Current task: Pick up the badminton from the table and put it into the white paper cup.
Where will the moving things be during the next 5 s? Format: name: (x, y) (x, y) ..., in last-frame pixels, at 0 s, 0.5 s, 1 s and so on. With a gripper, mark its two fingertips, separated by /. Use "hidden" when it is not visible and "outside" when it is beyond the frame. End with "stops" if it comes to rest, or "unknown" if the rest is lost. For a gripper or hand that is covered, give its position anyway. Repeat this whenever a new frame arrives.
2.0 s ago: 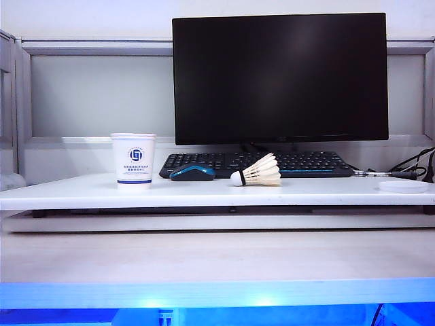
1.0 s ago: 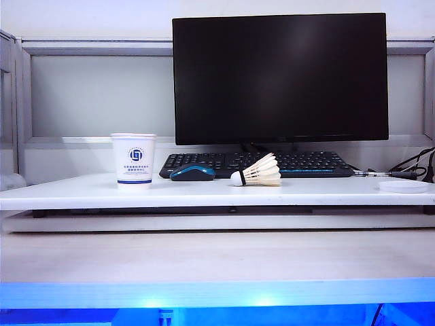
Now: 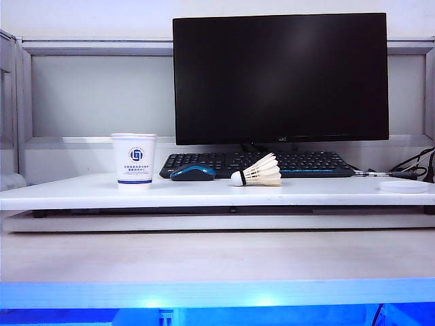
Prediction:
white badminton shuttlecock: (257, 171) (257, 171) (257, 171) (257, 171) (257, 171) (257, 171) (257, 171) (253, 164) (245, 149) (225, 101) (182, 92)
robot's right gripper: outside outside/(414, 7) (325, 13)/(356, 64) (267, 75)/(293, 118) (260, 129)/(289, 166) (256, 138)/(283, 174) (243, 138)/(267, 170) (254, 155)/(255, 157) (247, 134)/(249, 136) (225, 82)/(226, 84) (169, 55)/(171, 57)

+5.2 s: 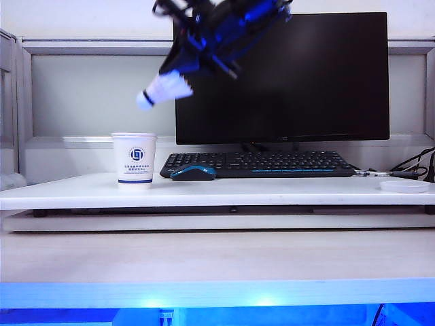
white badminton shuttlecock: (165, 89) (154, 98) (142, 126) (132, 153) stops
robot's right gripper: (162, 74)/(164, 76) (154, 80)/(156, 82) (129, 75)/(152, 89) (166, 34)/(168, 34) outside outside outside outside outside outside outside

